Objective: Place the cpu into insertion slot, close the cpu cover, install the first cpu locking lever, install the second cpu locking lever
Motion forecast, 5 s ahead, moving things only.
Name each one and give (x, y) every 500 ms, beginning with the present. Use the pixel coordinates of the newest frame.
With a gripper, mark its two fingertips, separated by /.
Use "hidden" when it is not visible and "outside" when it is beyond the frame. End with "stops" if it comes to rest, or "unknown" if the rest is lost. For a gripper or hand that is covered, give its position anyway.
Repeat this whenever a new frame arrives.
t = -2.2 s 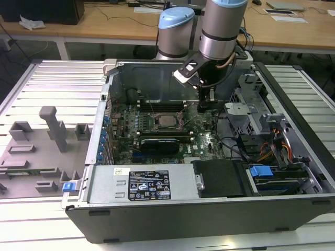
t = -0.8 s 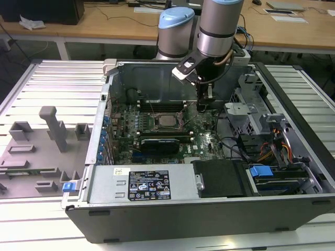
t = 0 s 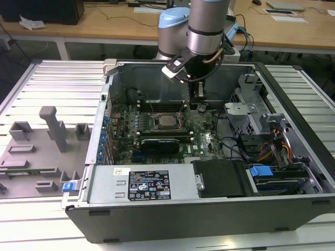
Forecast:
metal CPU socket cover: (180, 118) (179, 118) (176, 118) (171, 120) (168, 121) stops
thin metal CPU locking lever: (186, 117) (183, 116) (180, 116) (179, 116) (177, 116) (176, 116) stops
gripper: (193, 109)/(193, 109) (188, 108)/(188, 108) (187, 108)/(187, 108) (185, 108)/(185, 108) (184, 109)/(184, 108) (180, 109)/(180, 109) (173, 111)/(173, 111) (171, 112)/(171, 112) stops

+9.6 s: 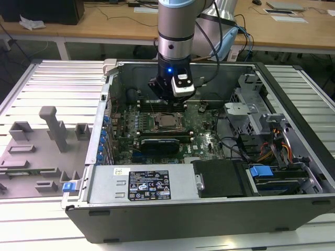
gripper: (171, 111)/(171, 111) (171, 111)/(170, 111) (170, 111)/(170, 111) (170, 112)/(170, 112) (170, 113)/(170, 113) (170, 113)/(170, 113) (170, 113)/(170, 113) (169, 113)/(169, 113) (167, 115)/(167, 115) (167, 116)/(167, 116) (166, 118)/(166, 118)

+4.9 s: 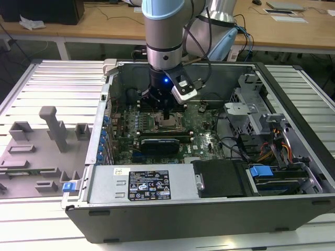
thin metal CPU locking lever: (171, 121) (170, 122) (169, 123) (168, 124) (168, 125) stops
gripper: (166, 118)/(166, 118) (164, 118)/(164, 118) (161, 120)/(161, 120) (160, 121)/(159, 121) (159, 122)/(159, 122) (159, 122)/(159, 122) (159, 122)/(159, 122) (160, 121)/(159, 121) stops

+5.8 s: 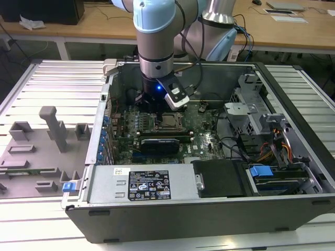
gripper: (160, 120)/(160, 120) (161, 120)/(161, 120) (163, 120)/(162, 120) (163, 118)/(163, 118) (164, 114)/(163, 114) (166, 115)/(166, 115) (166, 115)/(166, 115) (169, 115)/(169, 115) (170, 111)/(169, 111) (170, 108)/(170, 108) (170, 107)/(170, 108)

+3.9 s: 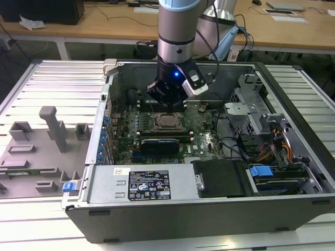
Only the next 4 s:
gripper: (169, 112)/(169, 112) (170, 109)/(170, 109) (170, 107)/(170, 107) (170, 107)/(170, 107) (170, 107)/(170, 107) (170, 107)/(170, 108) (164, 107)/(164, 108) (155, 106)/(154, 107) (148, 106)/(148, 106)

